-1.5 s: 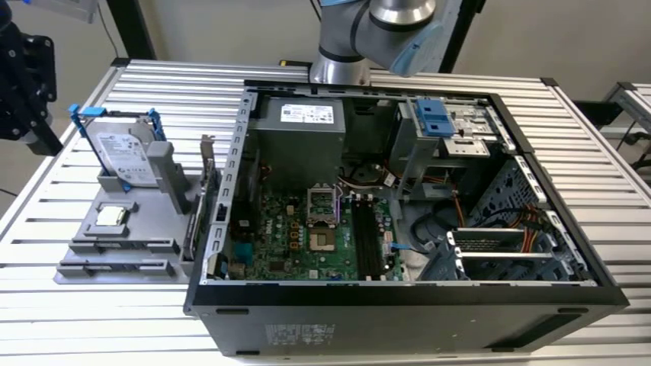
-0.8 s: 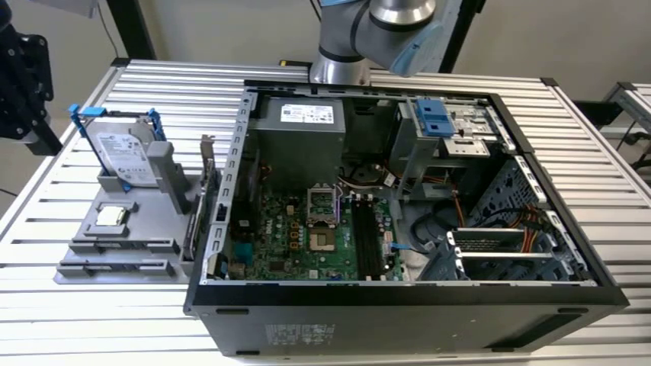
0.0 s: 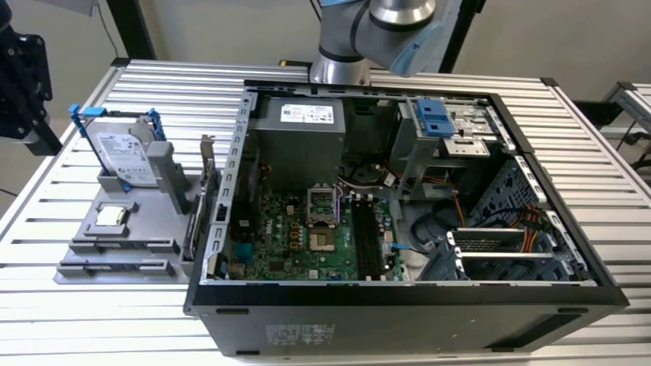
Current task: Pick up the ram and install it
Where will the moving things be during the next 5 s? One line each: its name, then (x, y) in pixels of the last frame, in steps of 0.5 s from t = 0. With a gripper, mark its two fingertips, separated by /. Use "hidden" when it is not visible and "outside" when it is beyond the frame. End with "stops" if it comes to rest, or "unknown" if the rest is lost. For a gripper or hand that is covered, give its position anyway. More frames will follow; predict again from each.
gripper: (50, 150)/(50, 150) (60, 112)/(23, 173) (60, 112)/(24, 173) (60, 112)/(24, 174) (64, 115)/(24, 176) (67, 119)/(27, 180) (69, 123)/(30, 184) (71, 126)/(33, 187) (73, 130)/(36, 190) (75, 133)/(39, 193) (76, 134)/(40, 195)

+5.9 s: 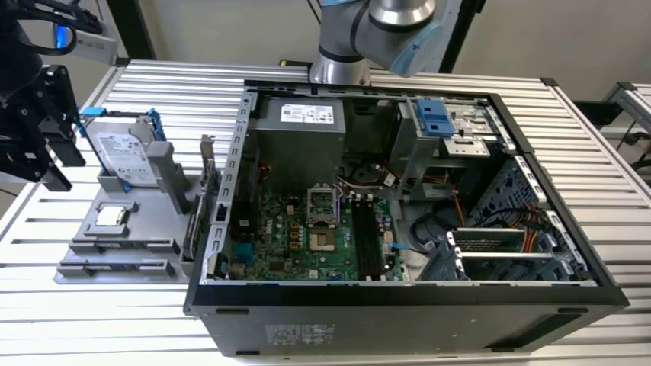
gripper: (80, 140)/(45, 200) (82, 143)/(48, 203) (83, 146)/(48, 206) (85, 150)/(52, 210) (88, 156)/(56, 215) (92, 161)/(61, 220) (95, 167)/(65, 226) (97, 173)/(67, 232) (99, 179)/(70, 239) (102, 184)/(74, 244) (104, 189)/(77, 248)

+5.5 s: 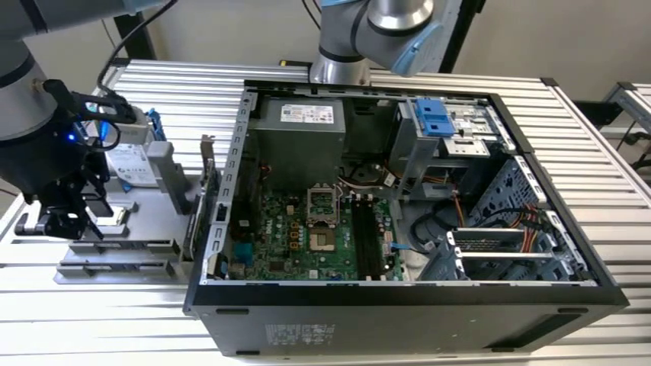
gripper: (107, 193)/(81, 252) (110, 198)/(85, 256) (112, 205)/(87, 264) (113, 213)/(88, 272) (115, 219)/(91, 278) (122, 230)/(98, 288) (125, 234)/(100, 292) stops

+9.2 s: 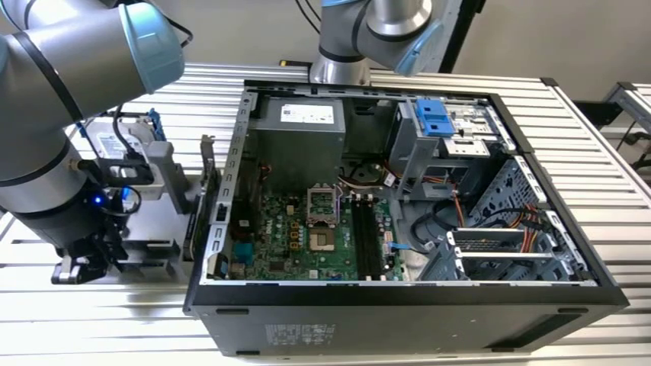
RAM stick: (114, 267) (114, 267) (114, 266) (114, 266) (114, 266) (113, 265) (113, 265) (112, 263) (110, 260) (109, 257) (107, 255)
gripper: (124, 233)/(102, 292) (117, 265)/(117, 265) (117, 265)/(117, 265) (117, 265)/(117, 265) (117, 265)/(117, 265) (117, 265)/(117, 265) (117, 265)/(117, 265) (115, 262)/(115, 262) (112, 259)/(112, 259) (110, 257)/(110, 257) (109, 255)/(109, 255)

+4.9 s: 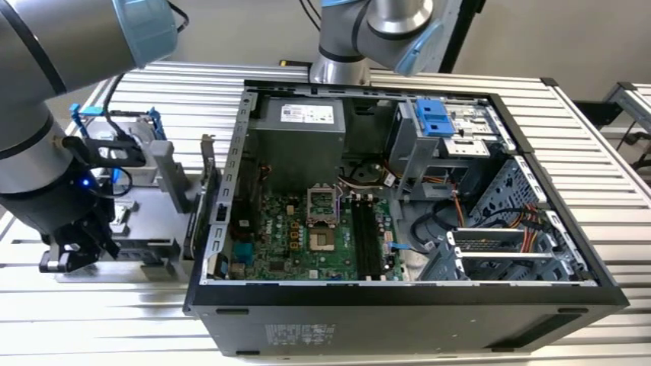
RAM stick: (108, 255) (106, 252) (104, 249) (102, 245) (99, 242) (96, 239) (93, 234) (90, 229) (86, 224) (82, 219) (80, 216)
gripper: (109, 255)/(109, 255) (107, 253)/(107, 253) (104, 249)/(104, 249) (101, 245)/(101, 245) (97, 241)/(97, 241) (94, 237)/(94, 237) (90, 232)/(90, 232) (86, 227)/(86, 227) (82, 222)/(82, 222) (77, 217)/(77, 217) (74, 213)/(74, 213)

